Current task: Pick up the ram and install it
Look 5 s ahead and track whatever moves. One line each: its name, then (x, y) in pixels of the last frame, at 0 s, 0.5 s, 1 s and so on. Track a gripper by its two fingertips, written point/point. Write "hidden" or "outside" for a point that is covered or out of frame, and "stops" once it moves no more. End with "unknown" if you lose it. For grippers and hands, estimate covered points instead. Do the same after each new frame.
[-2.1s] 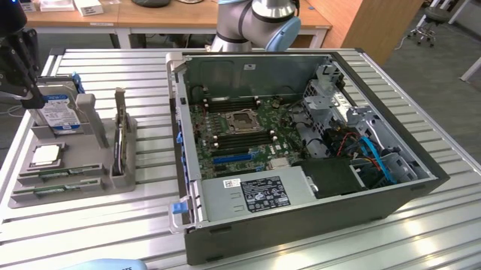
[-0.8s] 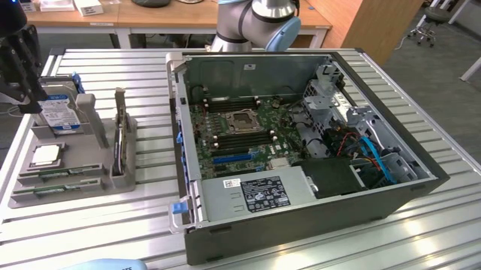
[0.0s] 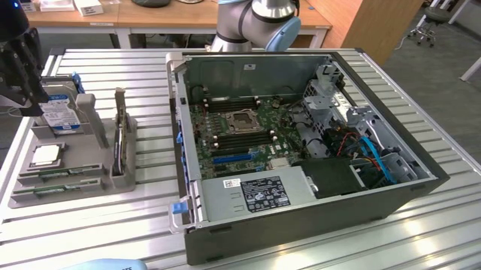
black two-finger gripper: (32, 116)/(40, 102) (35, 119)/(42, 105) (37, 123)/(44, 108) (39, 125)/(46, 111) (40, 128)/(48, 114) (42, 130)/(50, 116) (44, 133)/(52, 119) (45, 135)/(53, 121) (47, 138)/(54, 124) (49, 140)/(55, 126) (50, 142)/(57, 128)

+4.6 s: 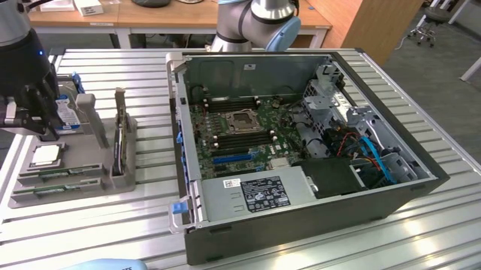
black two-finger gripper: (49, 140)/(56, 127) (50, 142)/(57, 128) (52, 144)/(58, 130) (53, 146)/(59, 133) (53, 149)/(59, 135) (53, 152)/(59, 138) (52, 155)/(59, 140) (51, 160)/(58, 145) (50, 163)/(58, 148) (52, 165)/(59, 150) (54, 167)/(61, 152)

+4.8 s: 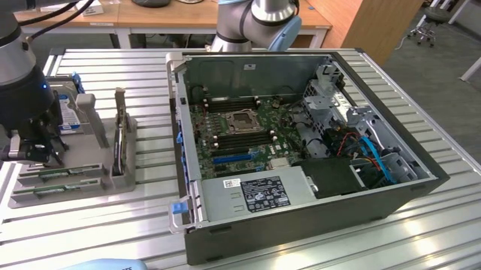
black two-finger gripper: (53, 166)/(60, 151) (56, 169)/(62, 154) (58, 173)/(64, 157) (59, 174)/(64, 158) (60, 175)/(65, 160) (60, 176)/(65, 161) (61, 176)/(65, 162) (61, 177)/(66, 163) (61, 179)/(66, 164) stops

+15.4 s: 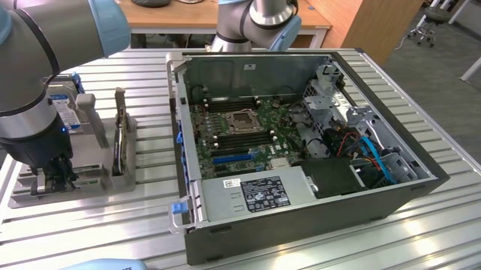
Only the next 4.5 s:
green RAM stick: (58, 188) (58, 188) (58, 188) (57, 187) (57, 187) (56, 186) (56, 185) (54, 183) (53, 180) (51, 178)
black two-finger gripper: (66, 189)/(68, 179) (66, 188)/(67, 182) (65, 186)/(66, 183) (65, 186)/(65, 183) (64, 185)/(65, 182) (64, 184)/(64, 181) (63, 184)/(64, 181) (62, 181)/(62, 178) (60, 179)/(61, 176) (59, 176)/(59, 173)

